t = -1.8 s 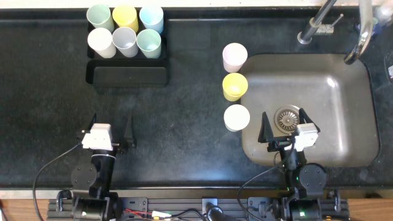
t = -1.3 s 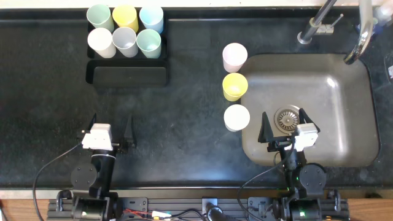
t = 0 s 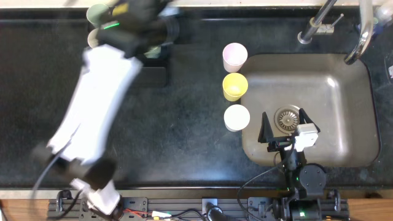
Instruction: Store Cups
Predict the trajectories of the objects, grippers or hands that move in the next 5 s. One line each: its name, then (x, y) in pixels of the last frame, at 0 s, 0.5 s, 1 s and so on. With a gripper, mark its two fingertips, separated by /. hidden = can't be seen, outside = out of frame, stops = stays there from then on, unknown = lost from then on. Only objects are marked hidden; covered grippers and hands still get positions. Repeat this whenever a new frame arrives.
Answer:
pink cup: (235, 58) (235, 58) (235, 58) (235, 58) (229, 50) (154, 53) (95, 57) (98, 65) stops
left gripper: (158, 18)/(174, 37) (189, 34)/(205, 46) (220, 49)/(236, 56) (225, 53)/(230, 56) (221, 48)/(225, 50) (146, 48)/(149, 51) (86, 51)/(89, 53) (90, 60)/(93, 63) (91, 63)/(94, 66) (88, 62)/(93, 63) (82, 70)/(97, 62)

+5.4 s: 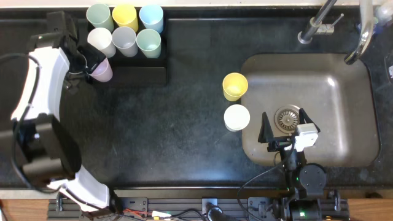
yellow cup: (235, 87) (235, 87) (235, 87) (234, 87) (225, 84) (157, 65) (116, 58) (119, 61) (124, 65) stops
left gripper: (77, 76)/(99, 61) (138, 77)/(160, 70) (217, 79)/(237, 87) (221, 83)/(231, 88) (216, 82)/(219, 85) (148, 65)/(151, 66) (107, 58)/(110, 58) (111, 61)/(114, 62) (116, 65)/(119, 65) (107, 72)/(124, 62) (91, 91)/(119, 91)

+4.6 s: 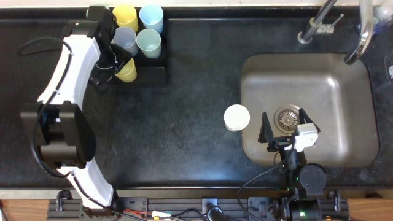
white cup: (236, 118) (236, 118) (236, 118) (236, 118) (236, 118) (236, 118) (236, 118) (236, 118) (236, 118) (236, 118) (231, 110)
left gripper: (104, 73)/(125, 61) (88, 95)/(118, 98) (87, 109)/(122, 119) (105, 111)/(140, 118) stops
right gripper: (265, 112)/(302, 108) (265, 112)/(302, 108) (265, 112)/(302, 108) (265, 112)/(302, 108) (265, 112)/(302, 108) (265, 112)/(302, 108) (262, 110)/(296, 97) (249, 117)/(271, 94) (244, 119)/(258, 101) (245, 114)/(248, 110) (239, 107)/(242, 104)

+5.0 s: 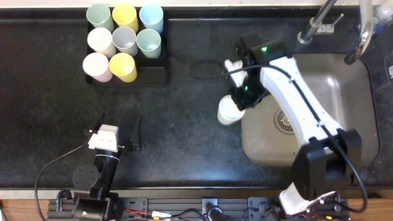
white cup: (231, 110) (176, 79) (153, 63) (154, 63) (156, 67) (158, 73) (156, 72) (155, 71) stops
right gripper: (239, 107)/(242, 104) (183, 76)/(186, 73) (158, 60)/(161, 56) (159, 60)/(162, 56) (160, 64)/(163, 60) (160, 70)/(167, 61) (189, 55)/(201, 43) (219, 40)/(236, 25) (249, 25)/(270, 7) (285, 100)/(320, 93) (290, 121)/(330, 125)

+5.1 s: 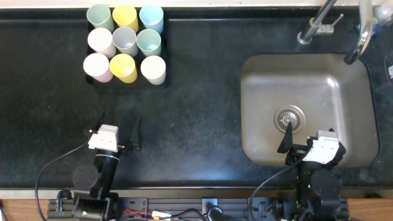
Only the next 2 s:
right gripper: (290, 122)/(332, 128) (287, 111)/(327, 118) (282, 107)/(321, 113) (276, 108)/(314, 111) (270, 109)/(308, 109)

